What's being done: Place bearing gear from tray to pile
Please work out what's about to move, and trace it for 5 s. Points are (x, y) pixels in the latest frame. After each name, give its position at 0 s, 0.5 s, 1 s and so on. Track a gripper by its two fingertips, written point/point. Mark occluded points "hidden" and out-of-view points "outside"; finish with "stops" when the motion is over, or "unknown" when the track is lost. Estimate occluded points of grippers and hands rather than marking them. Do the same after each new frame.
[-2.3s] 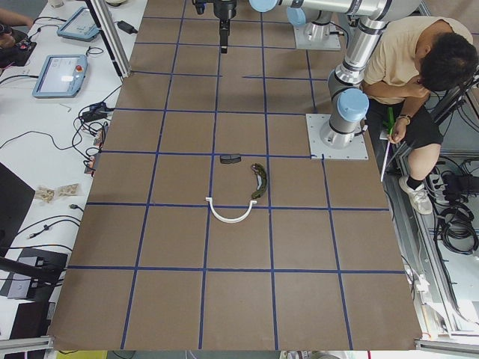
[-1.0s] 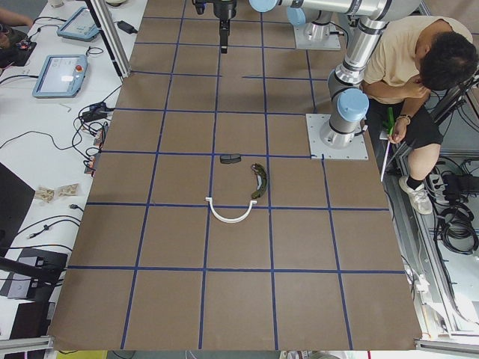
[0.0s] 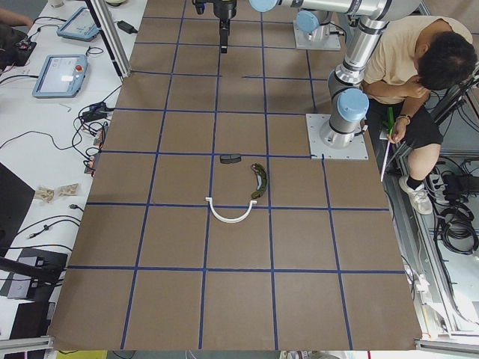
robot's left gripper: (224, 53)/(225, 39) (224, 54)/(225, 39) (224, 54)/(225, 39) (225, 55)/(226, 40) (221, 57)/(222, 42) (216, 57)/(217, 43) (216, 56)/(217, 44) (222, 64)/(223, 52) (220, 70)/(221, 59) (224, 75)/(224, 65) (224, 73)/(224, 69)
robot's right gripper: outside (227, 23)/(228, 22) (220, 52)/(222, 51) (218, 61)/(221, 59) (210, 44)/(217, 38) (218, 6)/outside outside outside outside outside outside

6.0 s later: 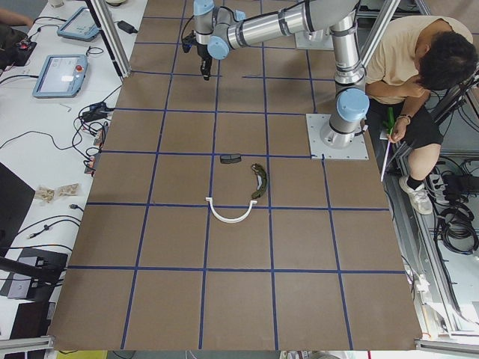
small black bearing gear: (207, 78) (205, 109) (210, 134) (215, 160) (218, 174) stops
robot's left gripper: (208, 80)/(208, 77) (207, 116)/(209, 112) (216, 157)/(217, 152) (220, 175)/(221, 171) (210, 178)/(214, 166) (196, 137)/(201, 124) (207, 90)/(209, 77) (218, 75)/(218, 62) (217, 75)/(217, 63) (216, 77)/(215, 65) (216, 76)/(216, 71)
robot's right gripper: outside (232, 8)/(233, 7) (224, 42)/(226, 41) (221, 66)/(223, 65) (215, 65)/(223, 61) (204, 32)/(211, 25) outside outside outside stops

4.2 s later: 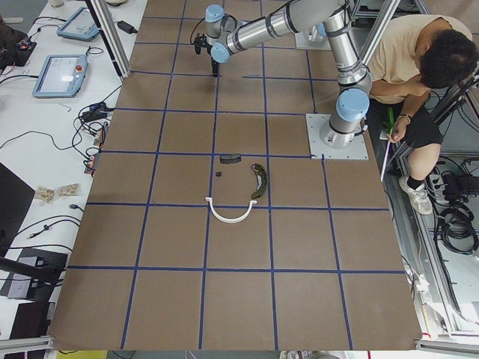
small black bearing gear: (216, 74) (216, 74) (216, 74) (216, 74) (214, 89) (212, 110) (211, 132) (213, 158) (214, 169) (215, 178) (216, 180)
robot's left gripper: (215, 76)/(215, 64) (216, 77)/(216, 67) (217, 76)/(216, 72) (216, 76)/(216, 73) (211, 76)/(211, 73) (205, 91)/(206, 88) (212, 135)/(213, 131) (214, 161)/(215, 157) (216, 175)/(217, 171) (216, 181)/(217, 176) (213, 184)/(218, 171)

